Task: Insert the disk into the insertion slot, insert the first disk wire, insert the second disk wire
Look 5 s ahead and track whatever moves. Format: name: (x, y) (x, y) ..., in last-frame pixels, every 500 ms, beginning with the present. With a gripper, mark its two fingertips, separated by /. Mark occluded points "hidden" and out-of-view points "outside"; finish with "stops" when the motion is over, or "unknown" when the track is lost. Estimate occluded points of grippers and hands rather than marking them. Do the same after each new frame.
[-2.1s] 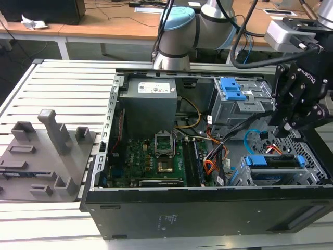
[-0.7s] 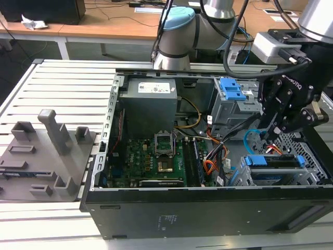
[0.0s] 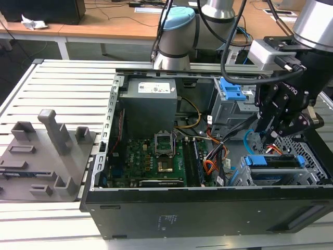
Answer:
blue disk cable with black connector: (252, 139) (252, 139) (252, 139) (253, 140) (253, 142) (254, 144) (254, 145) (254, 145) (255, 146) (257, 145) (258, 145)
gripper: (259, 130)/(266, 140) (261, 133)/(264, 138) (262, 135)/(264, 137) (263, 136)/(265, 139) (265, 141)/(267, 144) (267, 145)/(269, 148) (268, 147)/(270, 150) (267, 149)/(269, 152) (267, 149)/(269, 152) (270, 149)/(272, 152) (270, 149)/(272, 152)

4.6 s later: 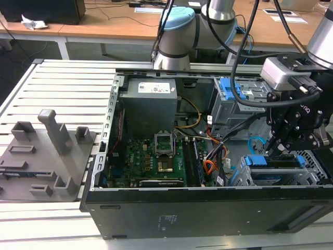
blue disk cable with black connector: (257, 145) (258, 145) (259, 145) (260, 145) (261, 145) stops
gripper: (271, 149)/(272, 152) (270, 149)/(272, 152) (270, 149)/(271, 151) (269, 149)/(270, 151) (271, 149)/(273, 151) (275, 149)/(276, 151) (278, 149)/(280, 151) (279, 149)/(280, 152) (278, 150)/(279, 152) (278, 151)/(279, 154) (276, 154)/(278, 156)

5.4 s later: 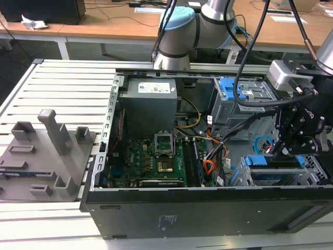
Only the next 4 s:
gripper: (276, 154)/(277, 157) (275, 152)/(278, 158) (282, 143)/(285, 149) (282, 143)/(285, 149) (284, 146)/(284, 146) (285, 146)/(285, 146) (282, 149)/(282, 149) (281, 150)/(281, 151) (280, 153)/(280, 153)

